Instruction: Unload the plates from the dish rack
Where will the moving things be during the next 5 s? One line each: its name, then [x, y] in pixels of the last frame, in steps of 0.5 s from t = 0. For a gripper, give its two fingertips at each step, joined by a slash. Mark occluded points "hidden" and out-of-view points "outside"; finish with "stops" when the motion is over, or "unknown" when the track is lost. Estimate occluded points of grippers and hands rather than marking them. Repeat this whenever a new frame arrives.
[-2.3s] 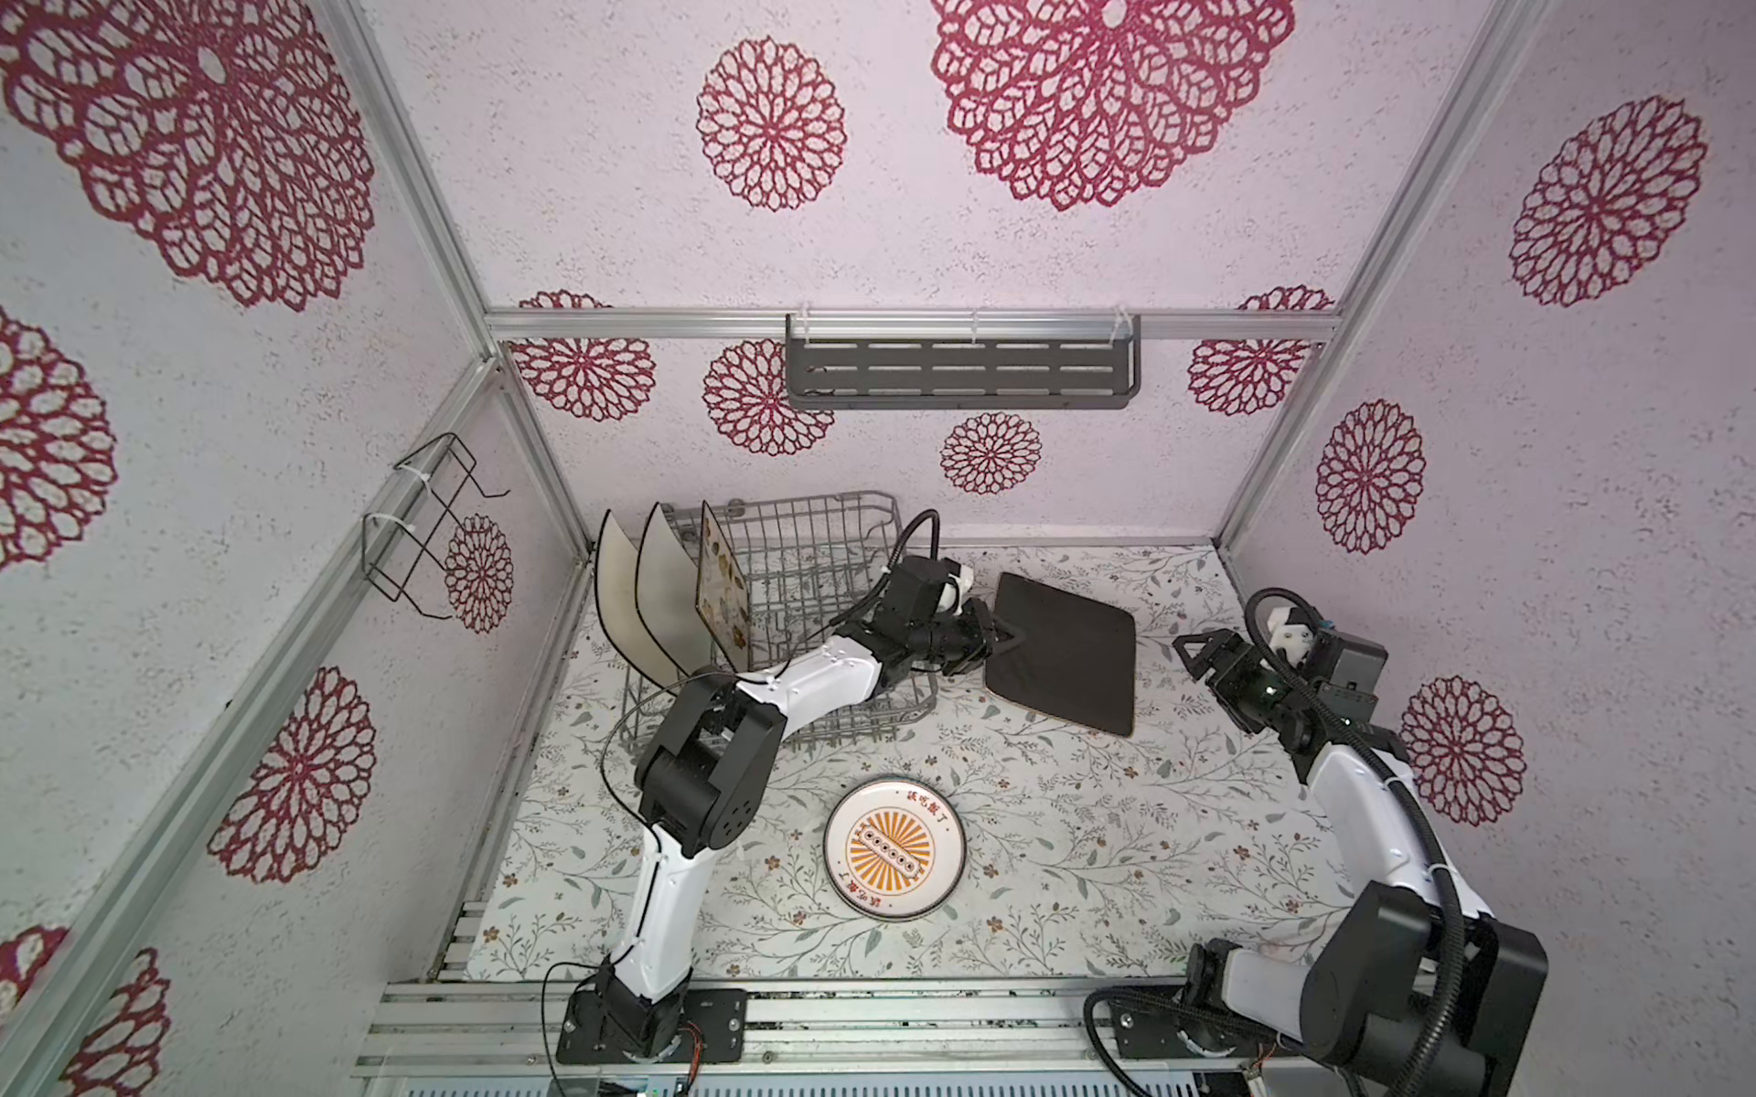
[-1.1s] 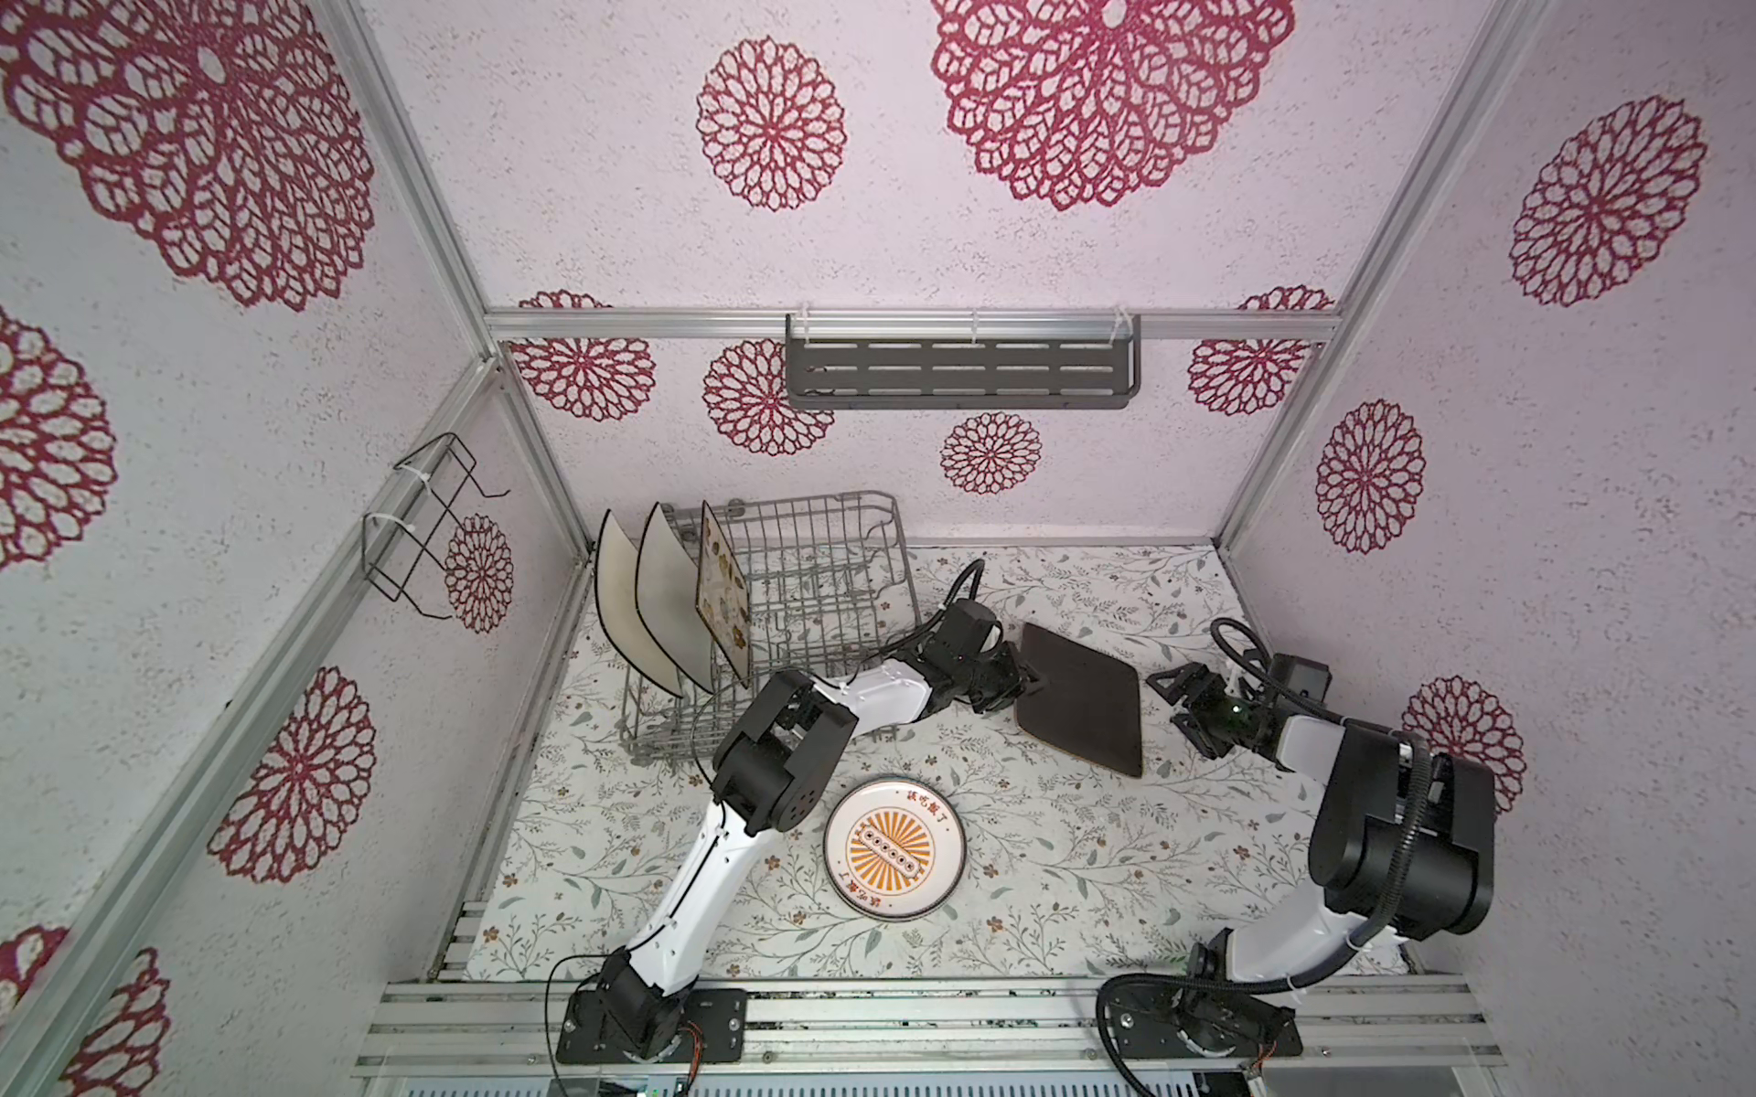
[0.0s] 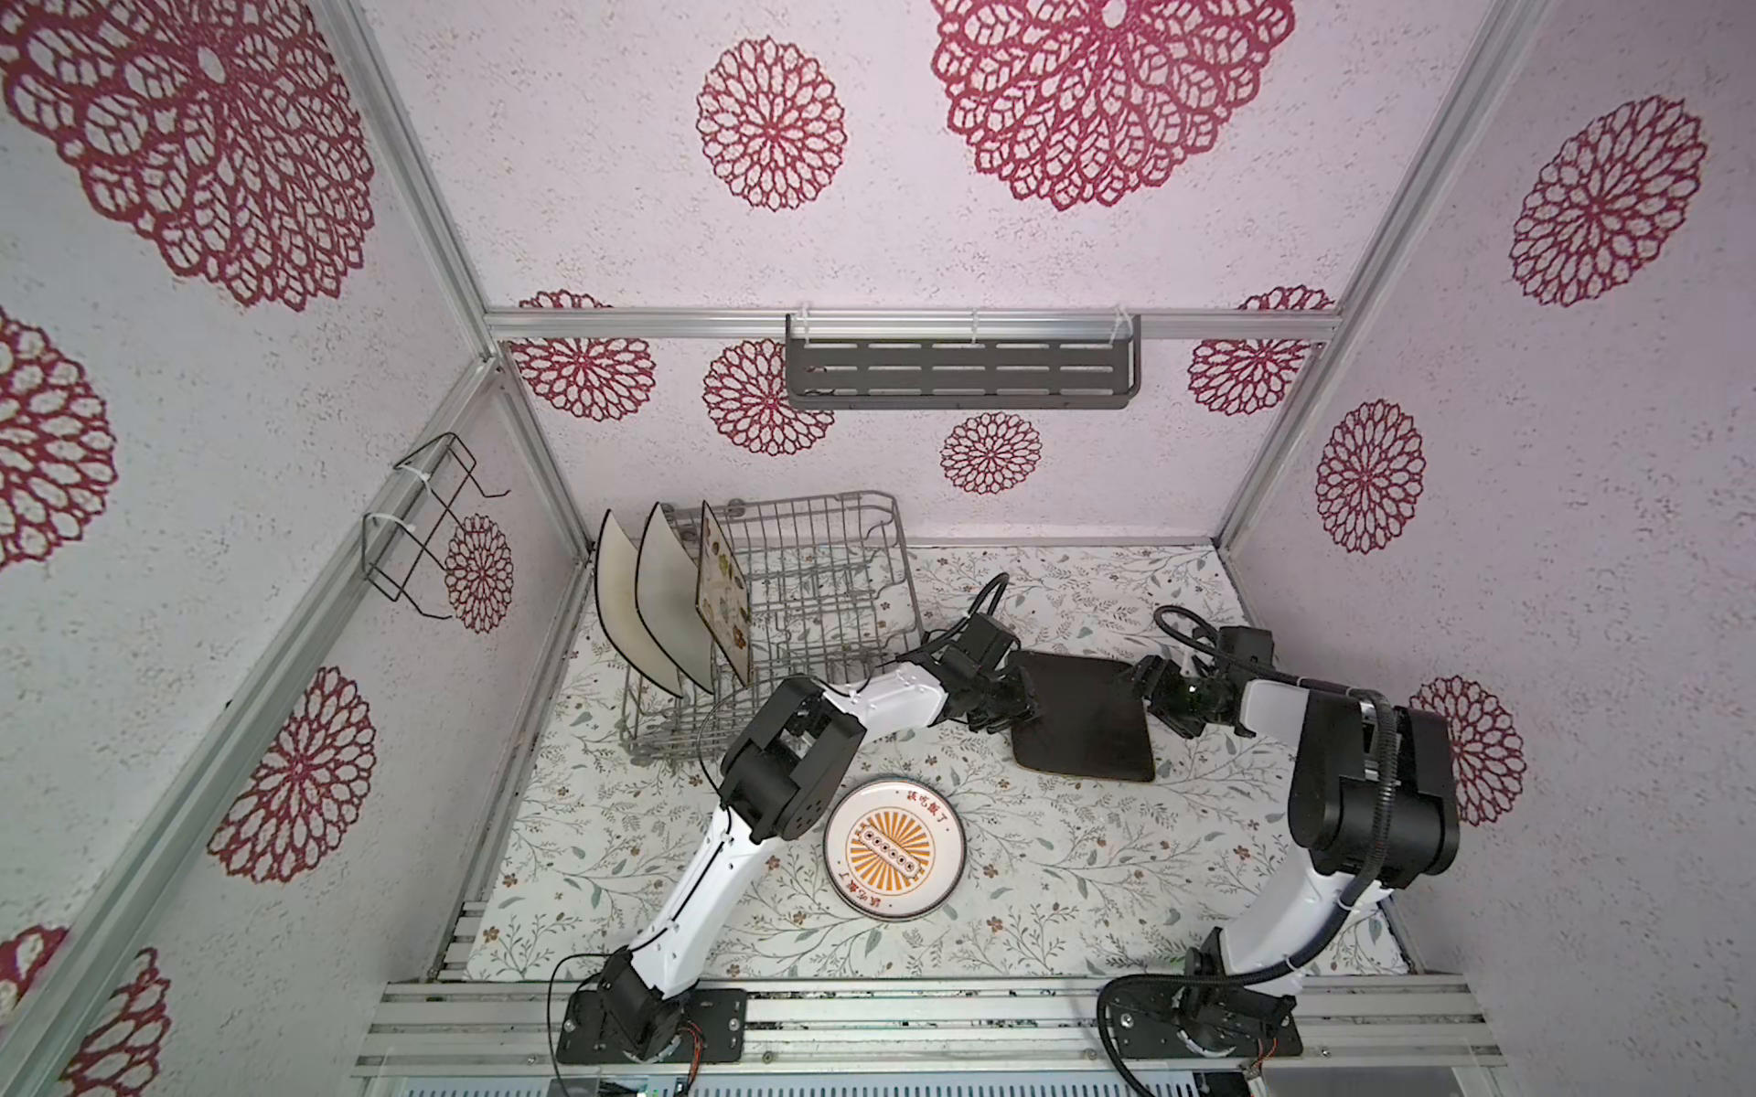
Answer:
robot's left gripper: [1026, 716]/[1047, 707] [1020, 716]/[1045, 707] [1014, 716]/[1043, 709] [1012, 716]/[1043, 710] [1001, 716]/[1036, 713] [986, 722]/[1021, 720] [1002, 682]/[1042, 682] [936, 625]/[987, 631] [750, 524]/[820, 525] [666, 516]/[735, 512] [663, 535]/[725, 530]
robot's right gripper: [1115, 680]/[1148, 707] [1110, 680]/[1144, 704] [1108, 682]/[1141, 704] [1108, 684]/[1138, 704] [1107, 684]/[1137, 703] [1106, 684]/[1137, 703] [1107, 686]/[1135, 703] [1098, 683]/[1149, 708] [1107, 644]/[1165, 659] [1046, 633]/[1109, 621] [954, 671]/[1010, 641]

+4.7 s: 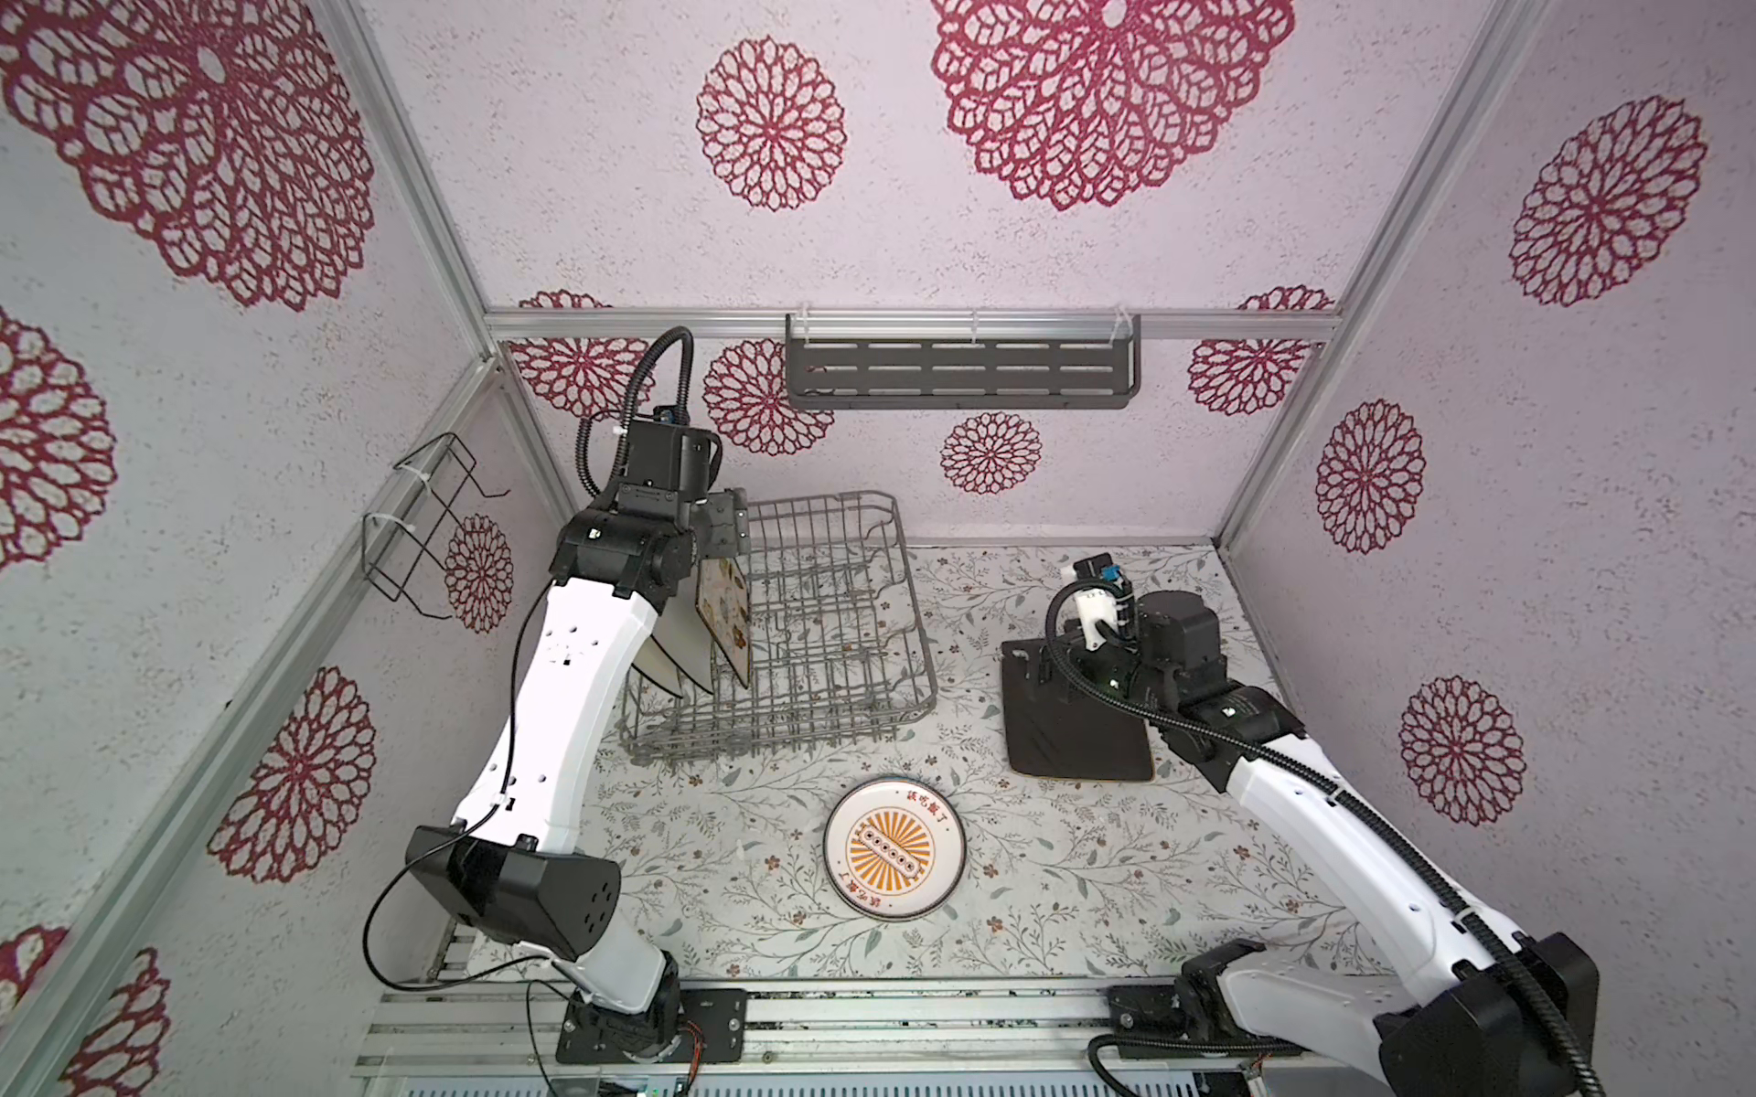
floral square plate: [724, 592] [724, 592] [724, 592] [724, 592] [724, 592] [722, 598] [723, 600] [727, 603] [731, 594] [757, 544] [791, 594]
robot's left gripper: [658, 519]/[726, 514] [669, 541]/[728, 536] [678, 551]/[731, 545] [680, 570]/[723, 564] [695, 567]/[717, 563] [695, 567]/[703, 566] [696, 567]/[703, 566] [705, 571]/[712, 570] [707, 558]/[715, 558] [717, 512]/[725, 511] [746, 577]/[753, 575]
robot's right gripper: [1004, 648]/[1065, 626] [938, 682]/[993, 650] [923, 689]/[979, 655] [920, 692]/[977, 658] [920, 695]/[976, 660] [919, 697]/[975, 663] [921, 696]/[978, 663] [922, 699]/[979, 666] [925, 706]/[983, 673] [954, 697]/[1015, 675] [988, 717]/[1042, 709]

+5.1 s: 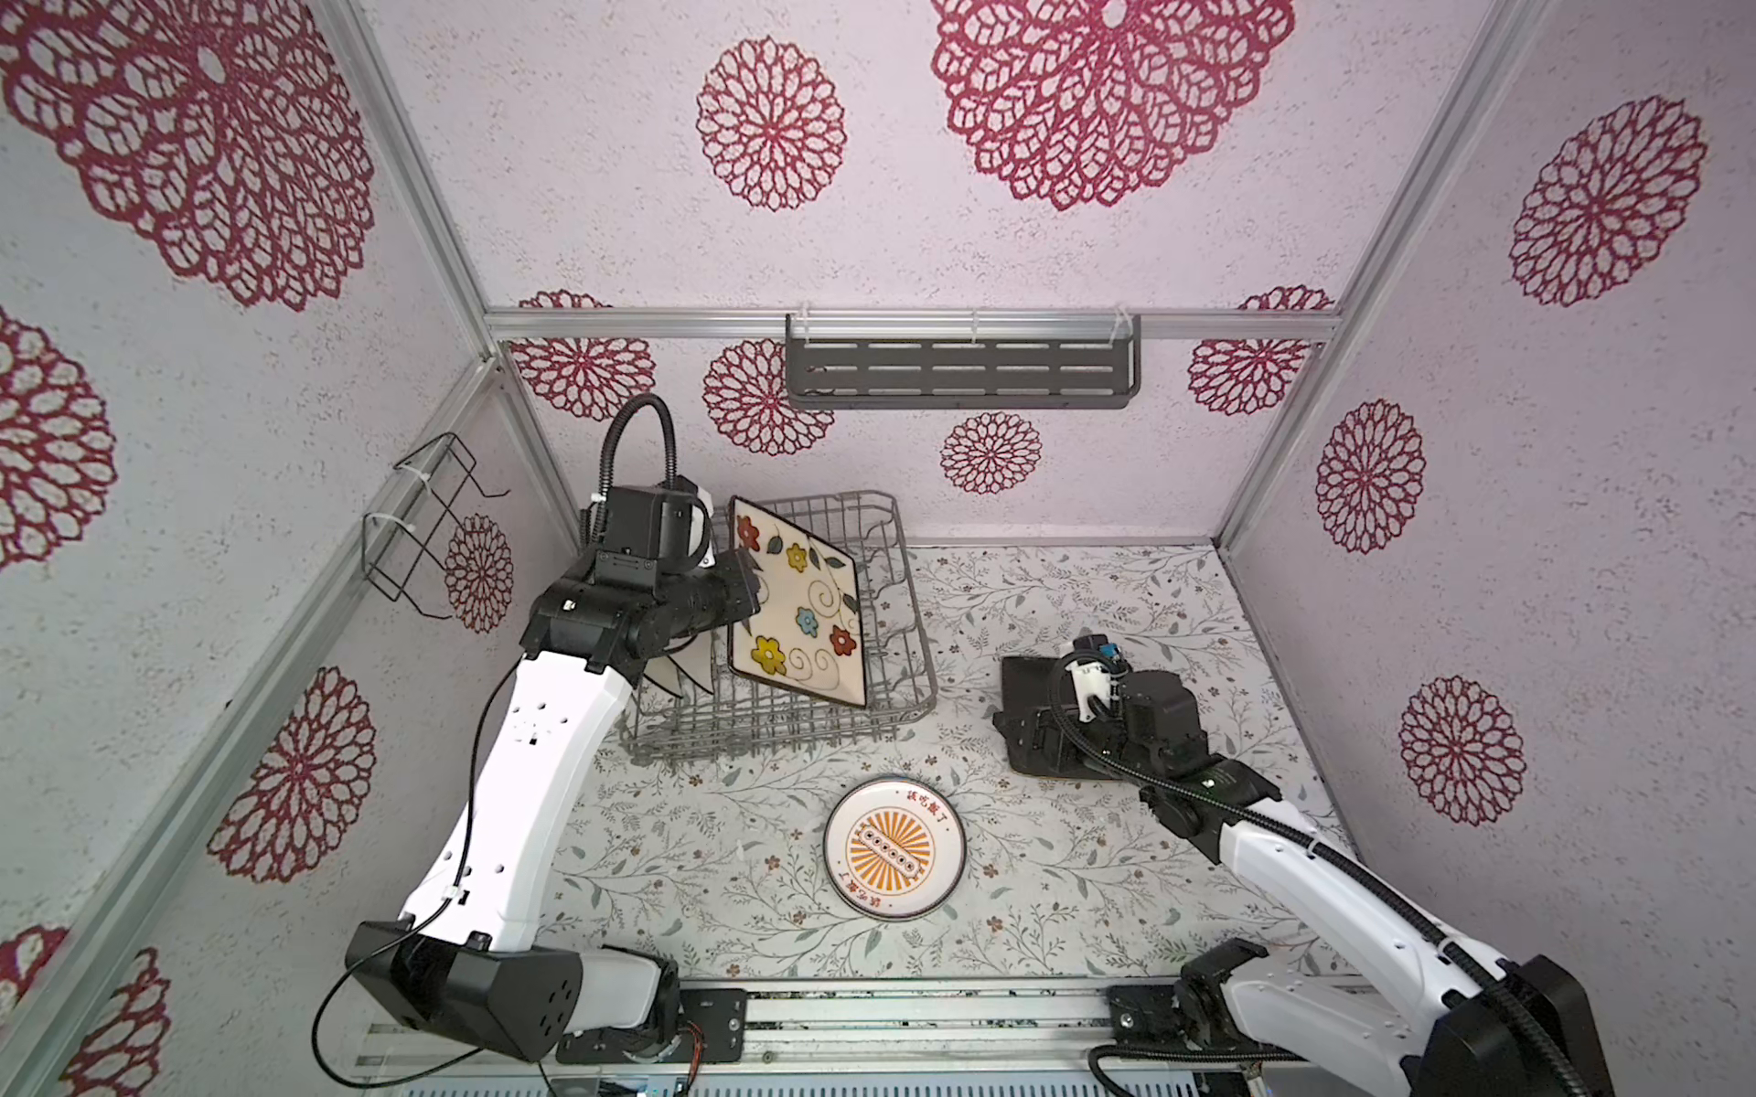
floral square plate: [796, 601] [864, 620] [922, 620] [974, 638] [1019, 657] [1038, 671] [1055, 685] [1063, 697] [1067, 704] stops
robot's left gripper: [748, 584]/[756, 582] [810, 600]/[817, 598] [873, 599]/[879, 597] [927, 610]/[933, 608] [973, 633]/[979, 631] [998, 643]/[1003, 641] [1011, 660]/[1016, 657] [1016, 680]/[1021, 677] [1020, 685]/[1025, 682] [1015, 700]/[1028, 694] [1012, 707]/[1028, 699]
robot's right gripper: [994, 718]/[1047, 713] [1056, 697]/[1107, 709] [1102, 706]/[1154, 733] [1121, 721]/[1171, 756] [1124, 727]/[1176, 762] [1123, 726]/[1175, 761] [1125, 722]/[1176, 757] [1133, 704]/[1182, 736] [1137, 698]/[1187, 728] [1129, 703]/[1178, 731] [1121, 707]/[1166, 733]

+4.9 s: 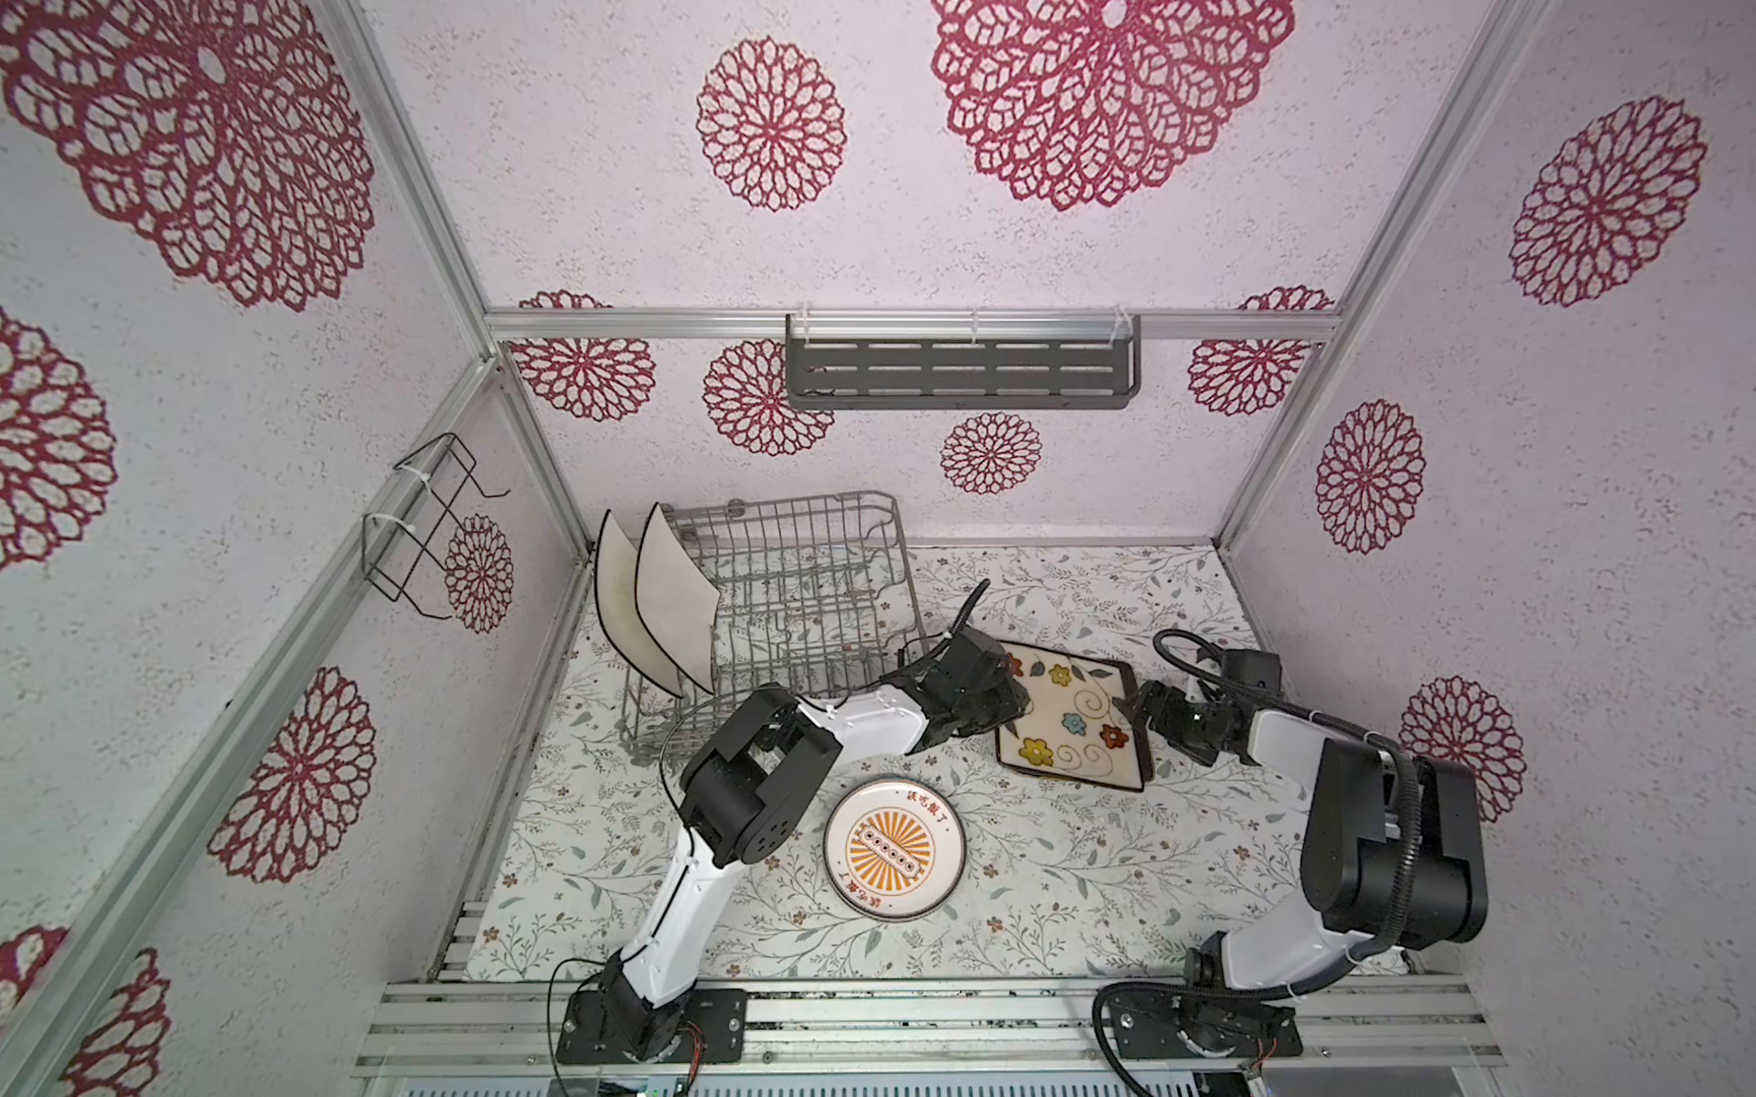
robot's left gripper: [1013, 703]/[1028, 696] [1006, 710]/[1025, 702] [1011, 712]/[1030, 705] [1009, 712]/[1030, 706] [1001, 714]/[1022, 709] [1002, 716]/[1016, 713] [1004, 712]/[1016, 710] [997, 711]/[1020, 709] [999, 668]/[1027, 668] [984, 641]/[1017, 644] [888, 565]/[950, 575]
robot's right gripper: [1123, 707]/[1167, 733] [1121, 707]/[1166, 732] [1120, 706]/[1163, 730] [1119, 706]/[1162, 730] [1119, 703]/[1159, 725] [1121, 705]/[1158, 724] [1122, 707]/[1157, 726] [1131, 704]/[1175, 724] [1152, 677]/[1205, 697] [1146, 651]/[1205, 665] [1060, 628]/[1114, 624]

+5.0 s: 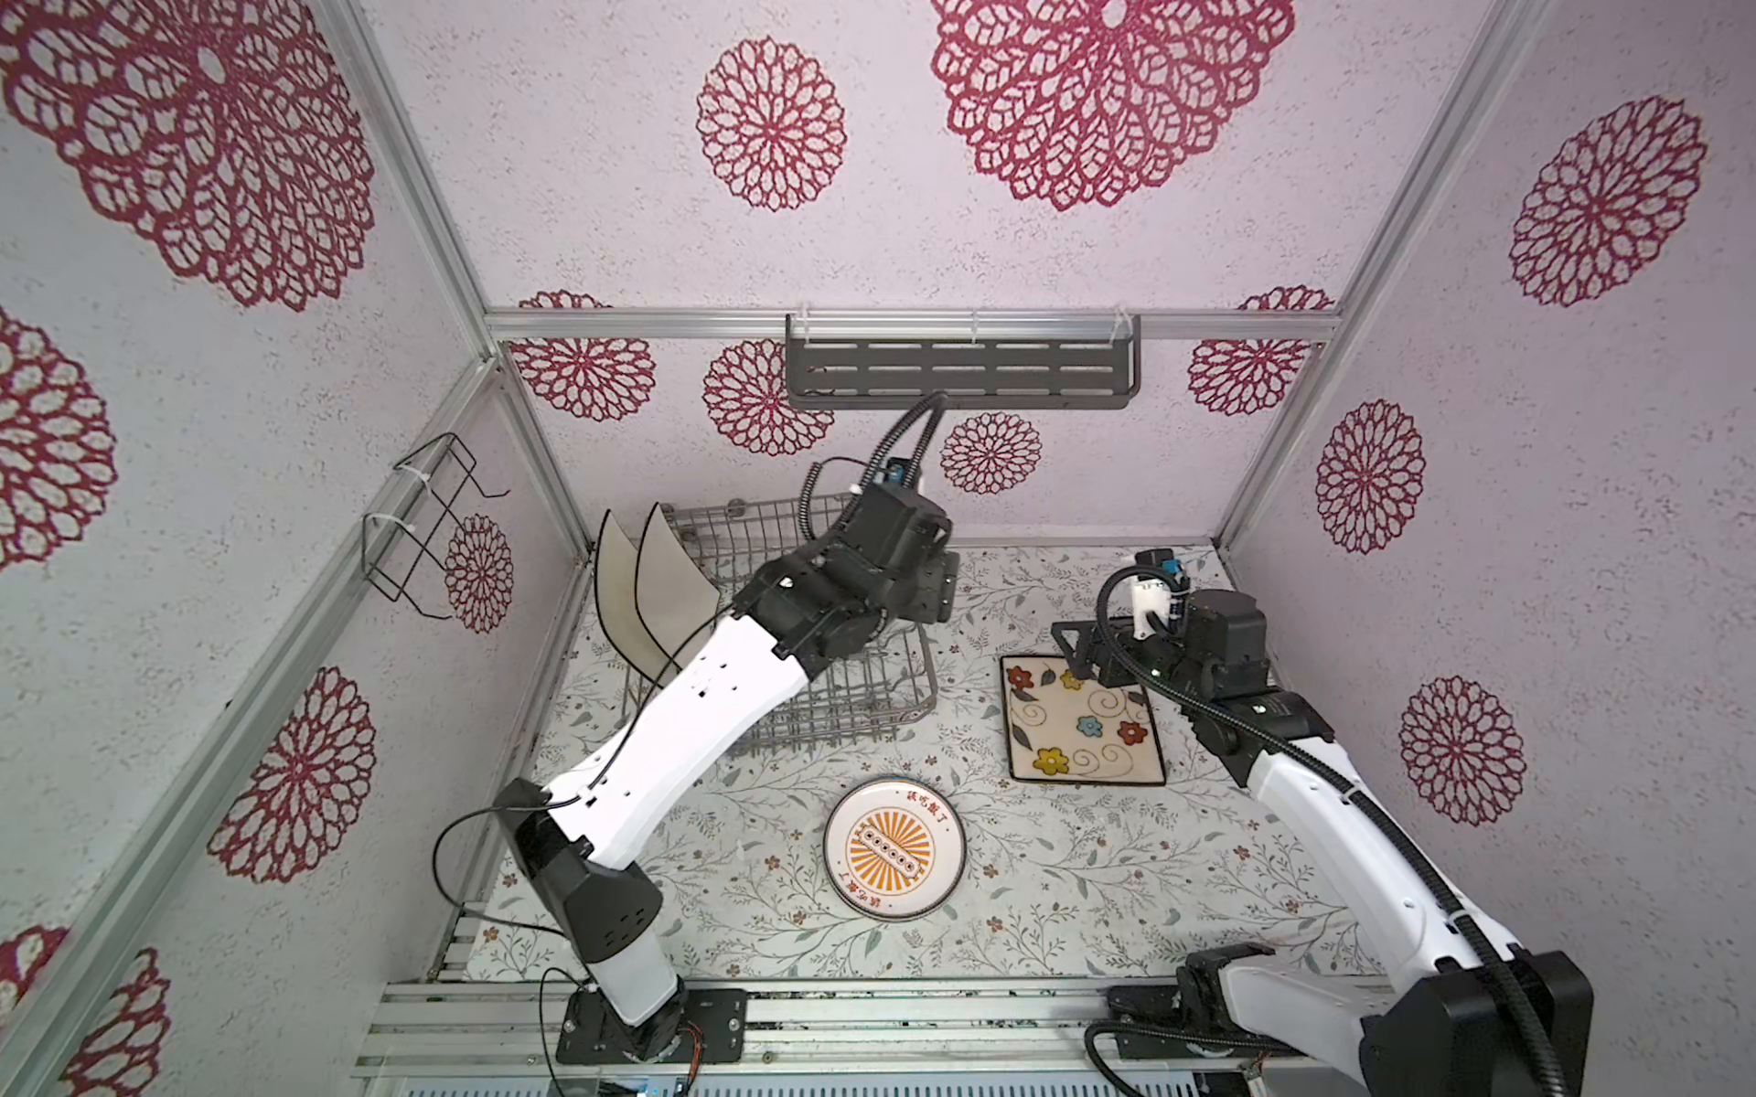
robot's left gripper: [873, 558]/[937, 567] [627, 524]/[713, 516] [579, 545]/[659, 534] [595, 551]/[656, 544] [608, 550]/[659, 545] [623, 568]/[663, 565] [634, 573]/[660, 572] [641, 574]/[656, 573] stops
robot's right gripper: [1051, 629]/[1105, 623] [926, 636]/[982, 604] [828, 682]/[878, 638] [815, 696]/[862, 652] [809, 704]/[854, 661] [804, 709]/[849, 667] [801, 705]/[847, 664] [802, 710]/[848, 670] stops

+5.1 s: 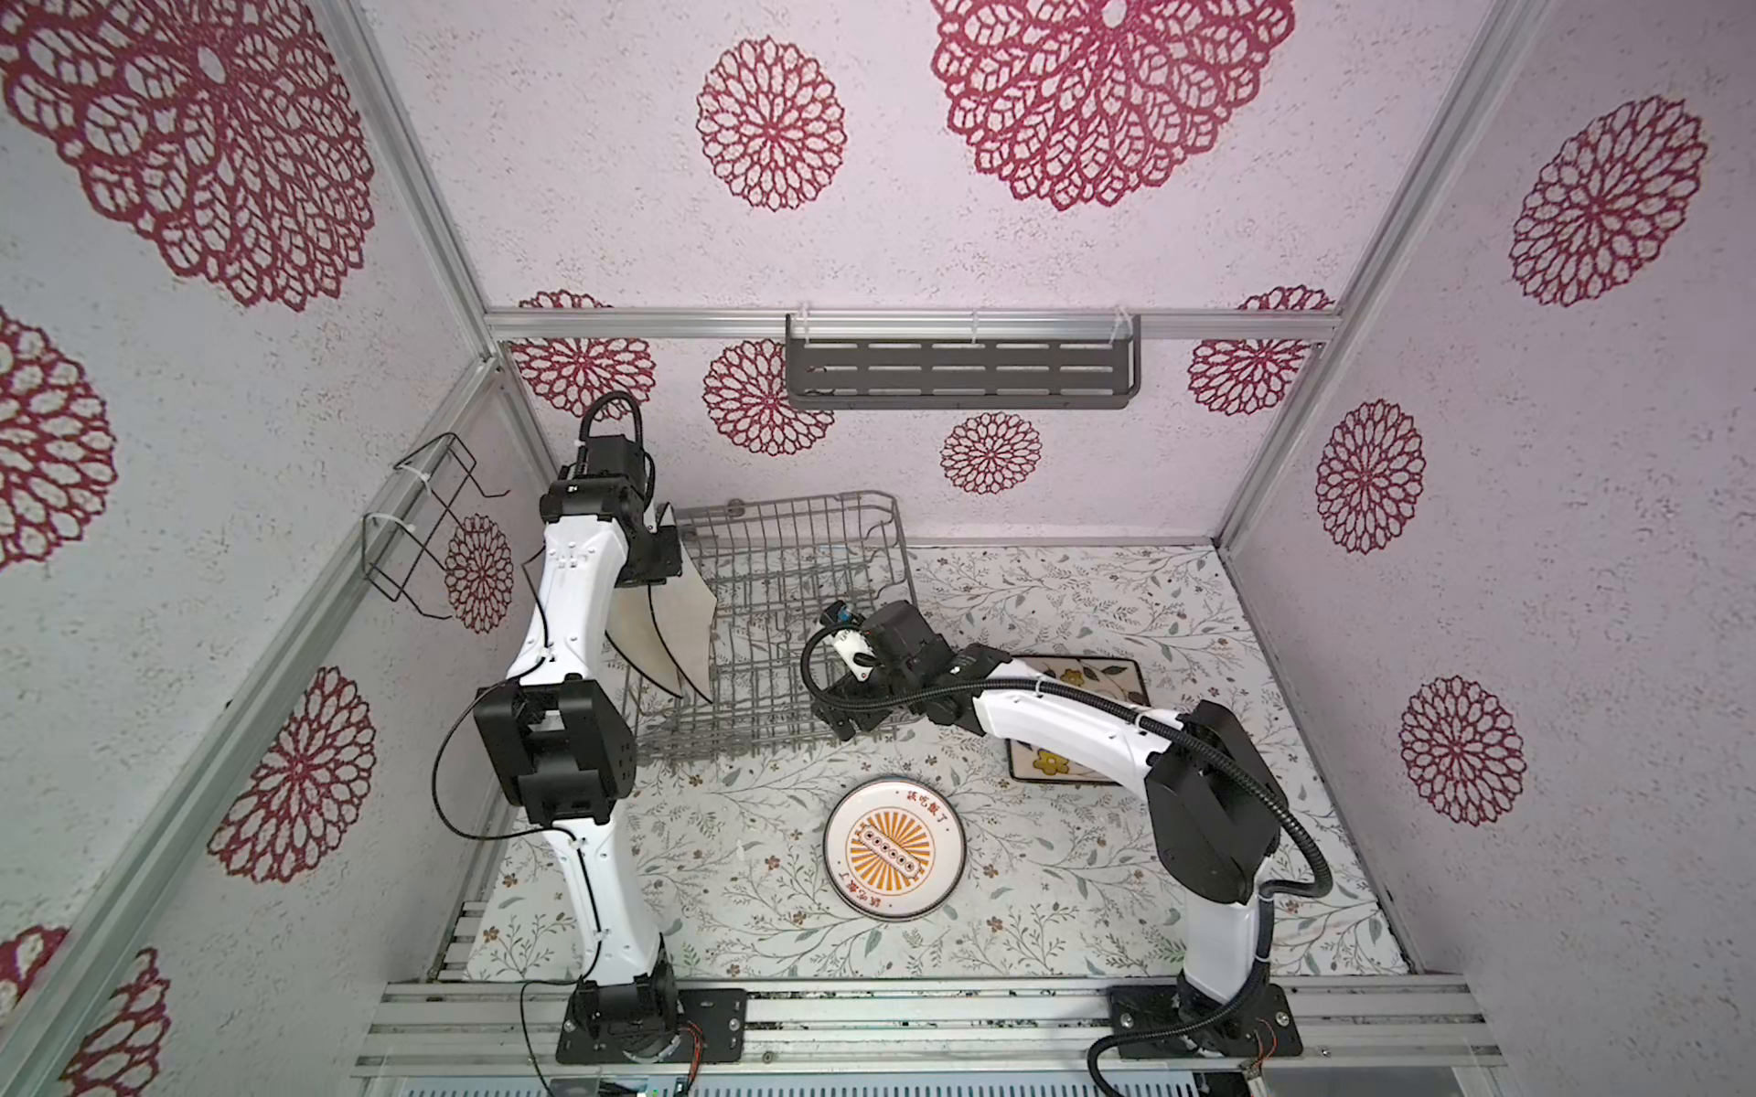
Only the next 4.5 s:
white square plate: [680, 601] [679, 585] [682, 567] [721, 567] [775, 589] [842, 612] [913, 630] [981, 626] [1024, 638] [1048, 650]
robot's left gripper: [651, 574]/[659, 573] [638, 552]/[647, 551] [642, 545]/[651, 544] [672, 542]/[682, 541] [719, 577]/[727, 575] [762, 589]/[769, 586] [853, 617]/[859, 614] [923, 610]/[929, 608] [962, 626]/[968, 623] [988, 640]/[994, 637]
robot's right gripper: [814, 711]/[862, 671] [829, 712]/[878, 673] [861, 701]/[915, 662] [932, 690]/[989, 663] [1007, 684]/[1069, 673] [1060, 687]/[1118, 695] [1098, 686]/[1144, 710] [1123, 683]/[1166, 710] [1130, 687]/[1172, 714] [1135, 691]/[1178, 720]

